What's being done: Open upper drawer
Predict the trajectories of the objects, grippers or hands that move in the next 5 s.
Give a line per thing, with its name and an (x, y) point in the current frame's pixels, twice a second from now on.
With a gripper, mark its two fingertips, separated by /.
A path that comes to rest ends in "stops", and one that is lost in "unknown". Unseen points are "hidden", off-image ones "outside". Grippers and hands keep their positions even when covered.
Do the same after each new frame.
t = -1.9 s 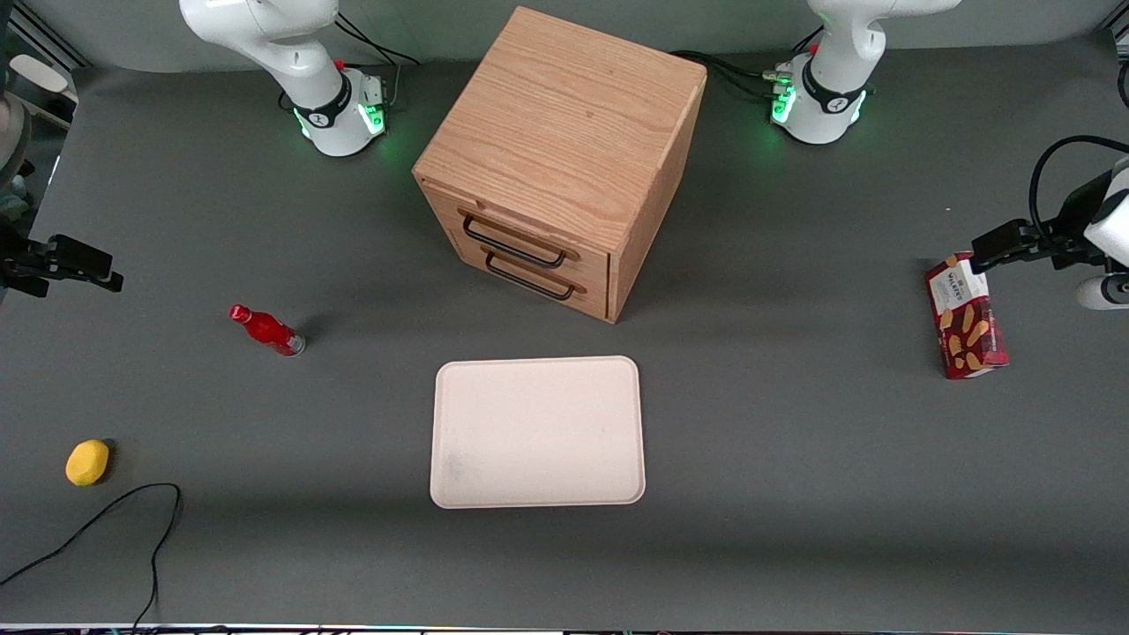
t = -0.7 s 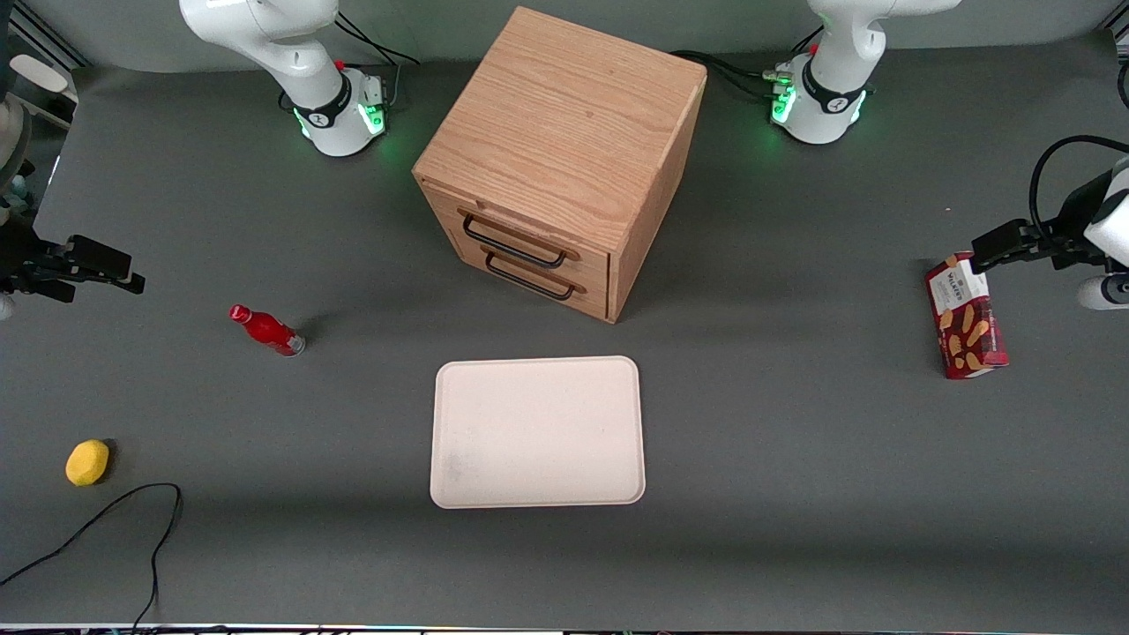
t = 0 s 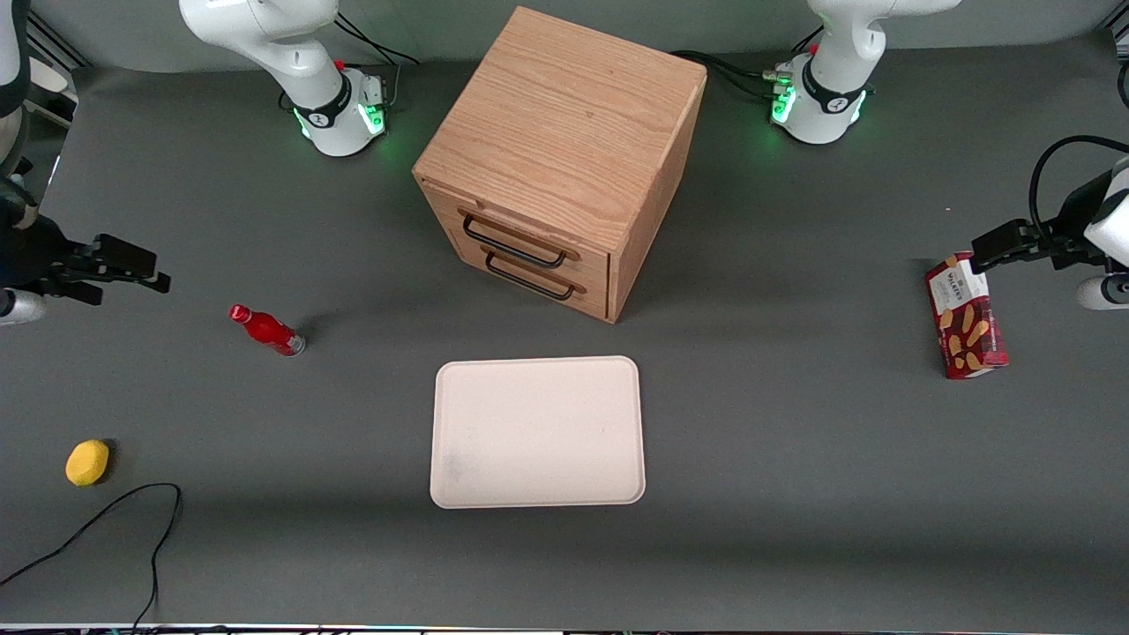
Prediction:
wooden upper drawer with black handle: (547, 166) (547, 166) (547, 166) (547, 166) (547, 166) (547, 166) (547, 166) (546, 167) (543, 175) (538, 185) (532, 196)
gripper: (101, 298)/(164, 287) (232, 315)/(286, 294) (349, 316)/(396, 281) (421, 301)/(459, 255) (467, 292)/(496, 242) (481, 290)/(509, 240) (482, 291)/(509, 242) (489, 293)/(515, 245) (479, 305)/(506, 257) (470, 315)/(497, 267) (461, 324)/(488, 276)

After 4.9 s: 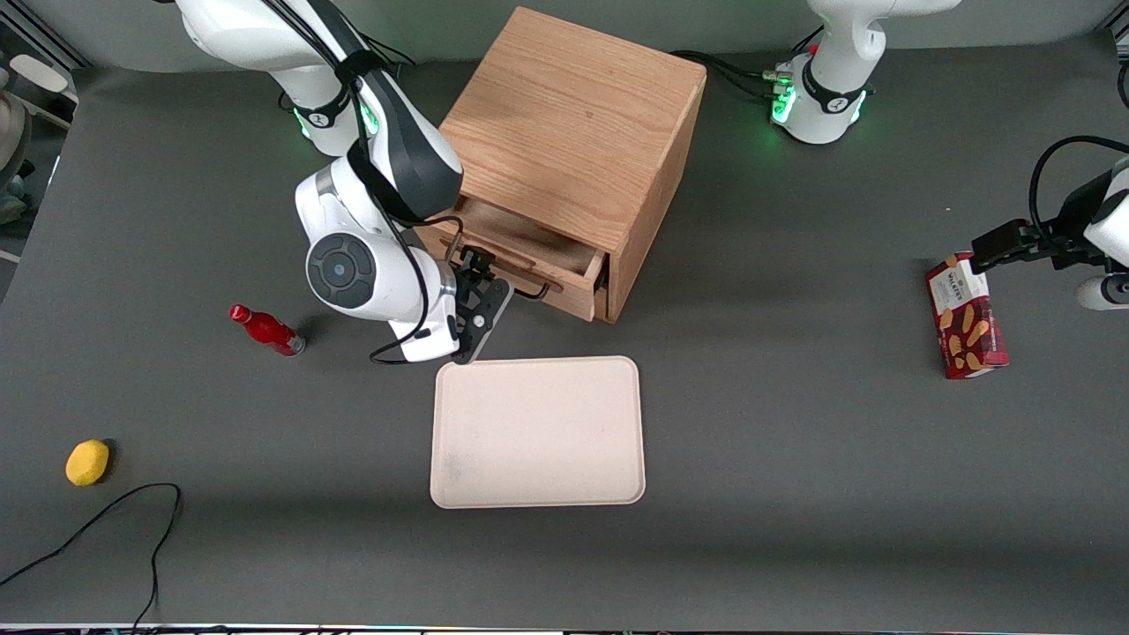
wooden upper drawer with black handle: (533, 194) (529, 204) (523, 216) (517, 227) (515, 232) (511, 240) (506, 249) (504, 255) (502, 259) (499, 267) (495, 276)
gripper: (461, 323)/(489, 275) (456, 335)/(485, 288) (447, 350)/(477, 304) (440, 361)/(471, 314) (440, 372)/(471, 325) (435, 379)/(465, 331) (428, 388)/(458, 340) (425, 396)/(456, 347) (424, 401)/(454, 352) (415, 410)/(445, 360) (404, 417)/(435, 367)

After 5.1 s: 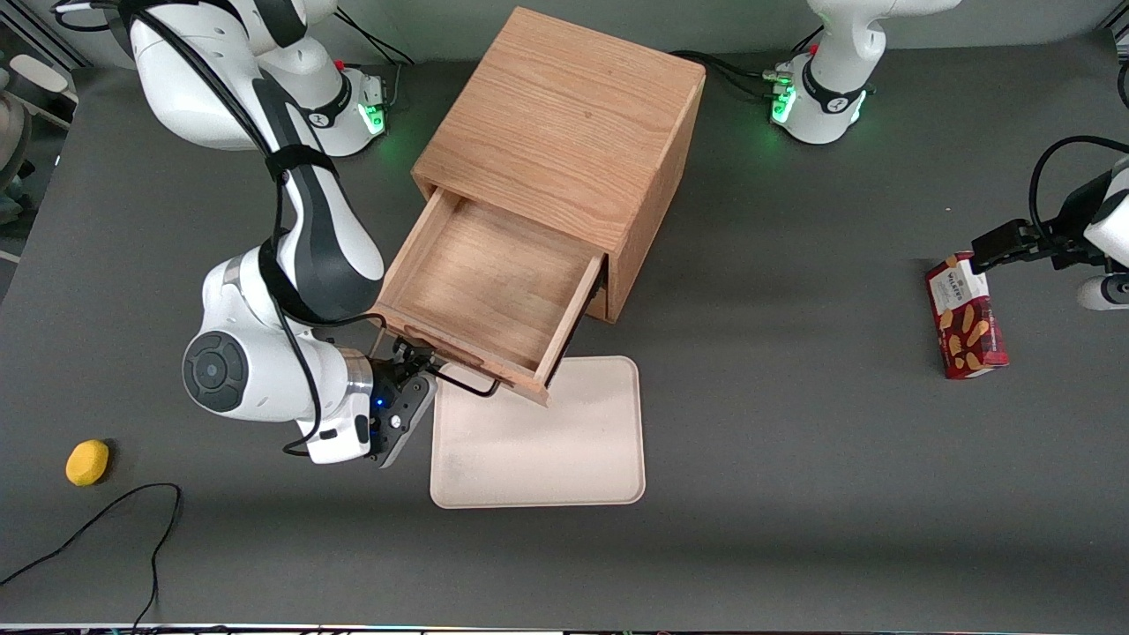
wooden upper drawer with black handle: (494, 277) (492, 281) (487, 291) (483, 301) stops
gripper: (404, 418)/(435, 368) (406, 426)/(438, 376) (404, 437)/(436, 388) (392, 450)/(427, 401) (387, 453)/(422, 405) (385, 454)/(420, 405) (384, 454)/(420, 405) (362, 462)/(400, 411) (315, 435)/(356, 380) (207, 379)/(257, 329) (129, 295)/(191, 262)

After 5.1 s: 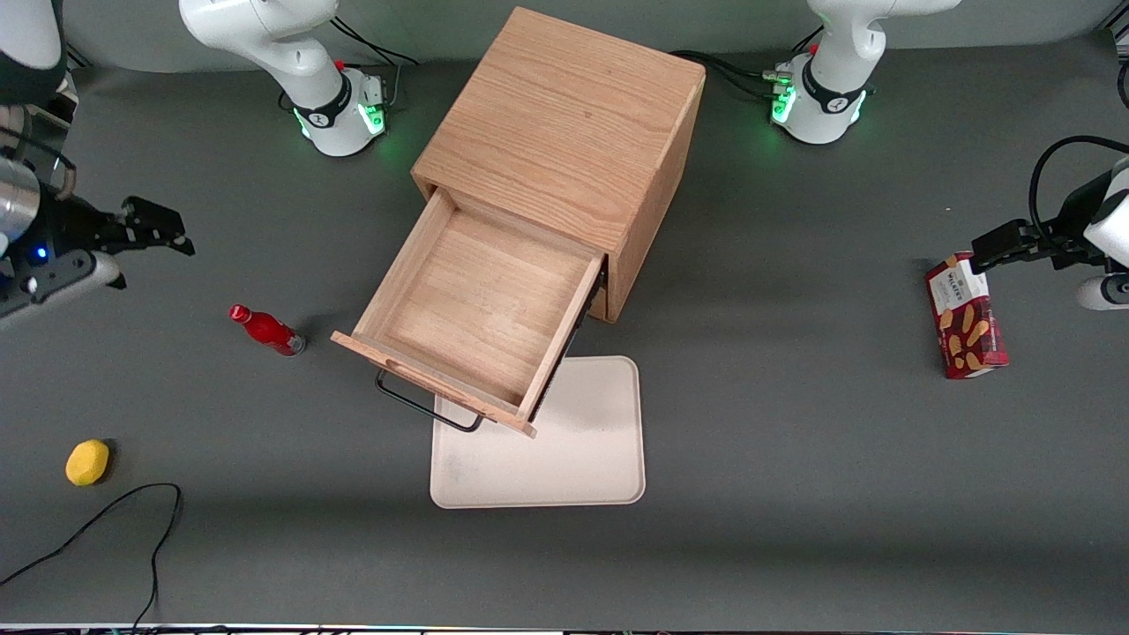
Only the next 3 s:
gripper: (126, 282)/(189, 251) (129, 235)/(192, 224) (138, 258)/(201, 255) (126, 265)/(189, 265) (100, 262)/(161, 265) (80, 259)/(143, 261) (76, 252)/(140, 250)

